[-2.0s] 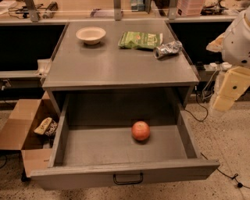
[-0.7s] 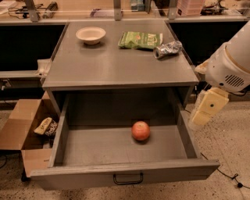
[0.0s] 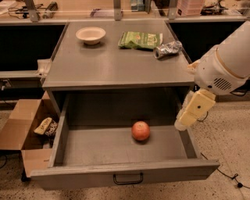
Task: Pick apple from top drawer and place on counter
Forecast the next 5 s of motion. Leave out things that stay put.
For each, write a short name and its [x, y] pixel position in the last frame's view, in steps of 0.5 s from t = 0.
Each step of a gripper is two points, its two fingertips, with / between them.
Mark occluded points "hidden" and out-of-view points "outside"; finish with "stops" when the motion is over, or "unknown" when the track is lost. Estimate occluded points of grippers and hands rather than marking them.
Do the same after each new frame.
robot gripper: [179, 128]/[186, 68] [179, 132]/[187, 72] [175, 139]/[181, 84] [167, 148]/[171, 101] [160, 151]/[163, 110] [154, 153]/[158, 112] [152, 151]/[155, 112] [148, 149]/[150, 111] [145, 148]/[148, 111] [140, 143]/[142, 115] [136, 139]/[137, 120]

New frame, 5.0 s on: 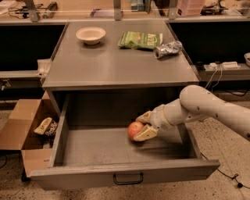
red apple: [137, 131] [142, 124] [147, 117] [152, 105] [156, 83] [158, 68] [156, 60] [155, 59] stops
robot gripper: [136, 139]/[137, 120] [141, 132]/[142, 112] [147, 125]/[148, 105] [152, 113]/[153, 92] [155, 91]/[158, 70] [157, 75]/[159, 56] [155, 66]/[158, 49] [154, 64]/[157, 49] [153, 62]/[157, 48] stops

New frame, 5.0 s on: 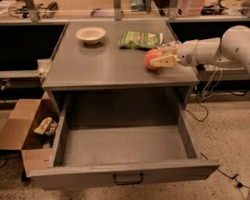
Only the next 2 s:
red apple: [154, 59] [153, 60] [151, 60] stops
robot gripper: [152, 63]/[156, 50] [151, 63]/[155, 50] [150, 66]/[158, 48] [151, 68]/[164, 45] [155, 68]/[172, 41]

